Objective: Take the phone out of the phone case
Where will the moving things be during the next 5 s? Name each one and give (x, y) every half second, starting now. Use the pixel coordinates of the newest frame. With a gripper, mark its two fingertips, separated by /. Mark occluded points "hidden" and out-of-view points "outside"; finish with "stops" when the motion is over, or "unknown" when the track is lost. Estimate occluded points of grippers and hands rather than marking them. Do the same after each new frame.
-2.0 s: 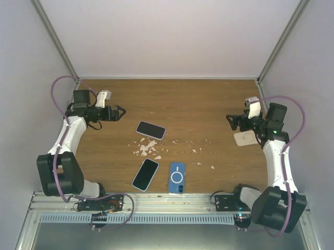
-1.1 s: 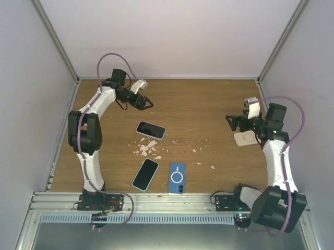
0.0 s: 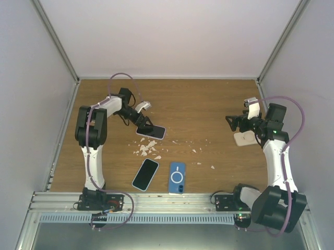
black phone: (151, 131) (151, 137) (152, 139) (152, 139) (152, 134) (160, 116) (166, 112) (169, 110) (173, 110) (183, 104) (188, 110)
lavender phone case: (151, 131) (151, 137) (152, 139) (152, 139) (152, 134) (160, 116) (166, 112) (169, 110) (173, 110) (183, 104) (188, 110)
robot's left gripper: (146, 122)/(153, 128) (140, 133)/(149, 141) (147, 134)/(155, 146) (151, 133)/(158, 144) (150, 127)/(157, 138) (157, 107)/(167, 117) (163, 106)/(173, 115) (166, 103)/(176, 113) (168, 104)/(179, 114) (159, 96)/(171, 111) (161, 103)/(166, 119)
robot's right gripper: (226, 117)/(243, 112) (226, 118)/(242, 113) (226, 118)/(242, 113) (229, 113)/(247, 107) (229, 95)/(246, 90) (206, 94)/(216, 95) (182, 100)/(191, 103) (177, 104)/(182, 106) (179, 102)/(180, 103) (191, 95)/(192, 95) (197, 102)/(198, 100)

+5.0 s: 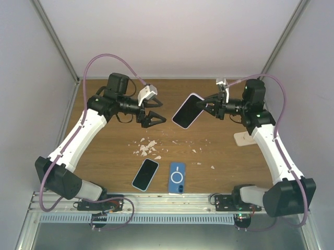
black phone: (188, 111) (188, 119) (188, 120) (189, 109) (189, 102) (189, 103) (195, 103) (196, 105) (196, 104) (197, 105) (197, 108)
lavender phone case: (188, 111) (188, 119) (188, 120) (189, 109) (189, 102) (189, 103) (195, 103) (196, 105) (196, 104) (197, 105) (197, 108)
robot's left gripper: (162, 105)/(166, 121) (172, 118)/(173, 130) (180, 129)/(180, 131) (181, 119)/(181, 120) (182, 113)/(182, 114) (179, 112)/(179, 115) (172, 109)/(172, 115) (175, 113)/(175, 119) (179, 114)/(181, 119) (178, 113)/(180, 117) (175, 111)/(177, 115)
robot's right gripper: (197, 104)/(198, 102) (197, 111)/(197, 110) (196, 112)/(196, 111) (196, 107)/(195, 99) (191, 100)/(191, 96) (191, 98)/(191, 97) (198, 98)/(198, 97) (198, 100)/(198, 99) (198, 100)/(198, 99) (199, 99)/(199, 98) (200, 104)/(199, 103)

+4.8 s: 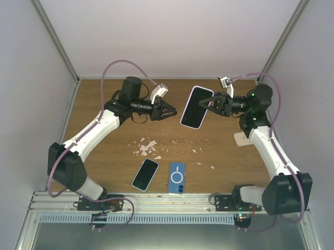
black phone: (197, 107) (197, 108) (197, 108) (197, 108) (197, 108) (196, 108) (195, 106) (191, 105) (188, 105) (187, 105) (183, 102)
lavender phone case: (197, 107) (197, 108) (197, 108) (197, 108) (197, 108) (196, 108) (195, 106) (191, 105) (188, 105) (187, 105) (183, 102)
robot's left gripper: (175, 110)/(177, 113) (175, 117)/(175, 123) (180, 117)/(179, 124) (181, 117)/(181, 123) (180, 116)/(181, 121) (180, 118)/(181, 121) (179, 114)/(180, 117) (181, 109)/(182, 111) (182, 109)/(183, 111) (181, 113)/(181, 113) (177, 109)/(178, 109)
robot's right gripper: (200, 103)/(199, 102) (200, 104)/(199, 103) (200, 104)/(199, 103) (200, 104)/(199, 103) (199, 104)/(199, 103) (197, 104)/(197, 103) (196, 102)/(196, 101) (192, 100)/(192, 100) (190, 101)/(189, 101) (187, 101)/(187, 101) (187, 98)/(186, 94)

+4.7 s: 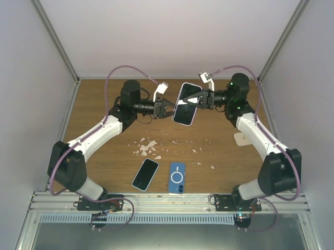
black phone: (187, 104) (179, 100) (171, 97) (166, 97) (165, 99) (164, 99) (165, 100) (165, 100) (165, 99) (166, 99) (168, 95)
lavender phone case: (187, 104) (179, 101) (171, 98) (166, 98) (165, 100) stops
robot's left gripper: (181, 110)/(181, 110) (174, 105)/(174, 105) (166, 103)/(166, 102) (162, 104)/(163, 103) (162, 105)/(162, 104) (161, 105)/(162, 104) (162, 106)/(162, 105) (163, 104)/(164, 103) stops
robot's right gripper: (184, 100)/(183, 99) (189, 92)/(191, 86) (179, 99)/(188, 86) (167, 106)/(175, 91) (159, 112)/(165, 99) (161, 109)/(166, 98) (161, 109)/(164, 101) (163, 105)/(164, 102) (165, 103)/(165, 101) (166, 103)/(167, 101) (167, 102)/(168, 100)

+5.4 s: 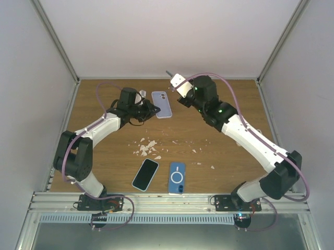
black phone: (175, 81) (184, 84) (189, 86) (189, 86) (189, 82) (189, 77) (189, 70) (173, 80) (163, 87) (162, 88) (158, 87)
lavender phone case: (162, 105) (162, 111) (162, 120) (160, 120) stops
robot's left gripper: (159, 111)/(160, 110) (159, 117)/(160, 116) (158, 125)/(159, 124) (155, 126)/(158, 124) (148, 123)/(156, 118) (144, 104)/(152, 99) (140, 77)/(145, 73) (144, 81)/(146, 76) (149, 82)/(149, 77) (151, 81)/(151, 80) (148, 78)/(148, 77)
robot's right gripper: (179, 84)/(180, 82) (188, 86)/(189, 85) (193, 88)/(194, 87) (192, 89)/(193, 88) (191, 89)/(192, 88) (191, 80)/(192, 78) (190, 80)/(191, 79) (174, 94)/(174, 93) (165, 100)/(165, 100) (164, 103)/(164, 102) (168, 109)/(170, 97)

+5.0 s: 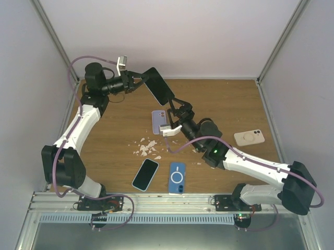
black phone: (158, 86) (157, 90) (159, 100) (168, 112) (170, 114) (174, 113) (180, 114) (185, 119) (184, 117) (181, 118) (178, 120)
robot's left gripper: (148, 77)/(148, 77) (147, 80)/(147, 80) (152, 89)/(152, 90) (163, 103)/(162, 103) (166, 104)/(165, 104) (163, 95)/(164, 105) (158, 95)/(161, 104) (156, 93)/(160, 101) (154, 94)/(159, 101) (153, 95)/(158, 101) (152, 97)/(158, 102)
robot's right gripper: (168, 109)/(170, 97) (172, 105)/(180, 85) (171, 109)/(180, 86) (173, 115)/(176, 104) (173, 114)/(173, 114) (176, 113)/(176, 113) (185, 114)/(185, 113) (188, 118)/(188, 118) (187, 116)/(187, 117) (184, 118)/(184, 118) (180, 120)/(181, 121)

